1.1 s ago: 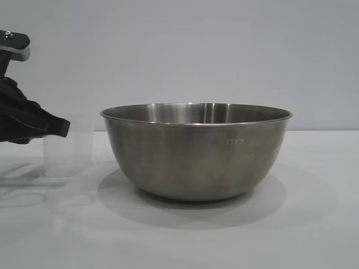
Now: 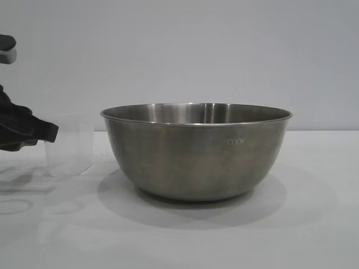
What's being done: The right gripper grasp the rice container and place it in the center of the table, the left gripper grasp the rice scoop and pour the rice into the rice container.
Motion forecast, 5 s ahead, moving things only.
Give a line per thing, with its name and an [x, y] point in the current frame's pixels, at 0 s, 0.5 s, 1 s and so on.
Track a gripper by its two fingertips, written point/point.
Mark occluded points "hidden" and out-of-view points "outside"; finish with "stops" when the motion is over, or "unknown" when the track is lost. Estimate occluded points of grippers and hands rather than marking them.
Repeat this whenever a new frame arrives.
black robot gripper: [56, 134]/[43, 129] [42, 134]/[28, 132] [30, 91]/[26, 99] [19, 48]/[24, 66] [22, 33]/[31, 58] [45, 45]/[24, 42] [43, 3]/[11, 0] outside outside outside outside

